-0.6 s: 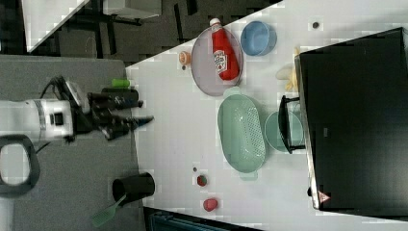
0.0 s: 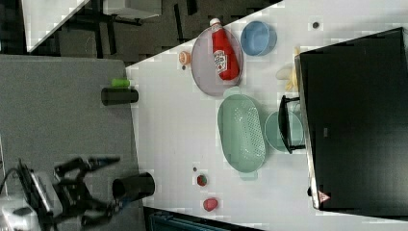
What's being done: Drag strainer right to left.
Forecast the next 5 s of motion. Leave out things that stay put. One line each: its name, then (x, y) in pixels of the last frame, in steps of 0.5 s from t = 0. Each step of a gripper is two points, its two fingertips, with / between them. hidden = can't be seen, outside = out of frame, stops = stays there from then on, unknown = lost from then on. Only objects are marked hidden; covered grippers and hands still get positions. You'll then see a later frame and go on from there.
green oval strainer: (242, 133) (242, 133) (242, 133) (240, 133) (238, 133) (225, 135) (212, 137) (201, 138) (190, 139) (180, 140) (172, 140)
black robot gripper: (120, 159)/(129, 198) (172, 146)/(178, 180) (223, 133)/(228, 161) (242, 127)/(246, 152) (240, 125)/(244, 150) (224, 128)/(228, 152) (212, 128)/(215, 152) (202, 128)/(204, 151) (192, 130)/(193, 152) (182, 132)/(183, 153) (175, 133)/(176, 154)

